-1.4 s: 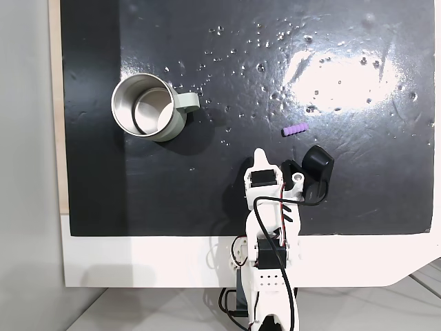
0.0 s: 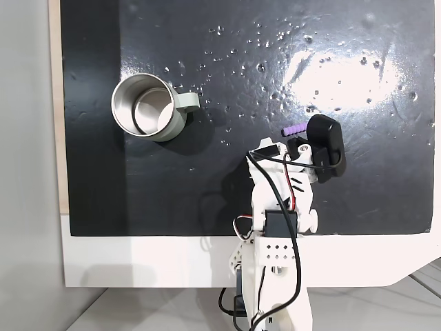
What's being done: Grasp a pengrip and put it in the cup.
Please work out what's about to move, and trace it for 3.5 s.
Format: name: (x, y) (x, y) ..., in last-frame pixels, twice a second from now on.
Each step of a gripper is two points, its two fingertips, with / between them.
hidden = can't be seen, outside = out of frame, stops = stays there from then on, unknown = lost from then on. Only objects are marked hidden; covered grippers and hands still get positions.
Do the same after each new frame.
purple pen grip: (295, 129) hidden hidden hidden hidden hidden (154, 105) hidden
gripper: (272, 142)/(272, 142) (279, 136)/(278, 130) (290, 132)/(288, 117) (298, 138)/(295, 123) (298, 139)/(298, 139) (232, 128)/(231, 127) (151, 110)/(151, 109) (136, 109)/(135, 109)

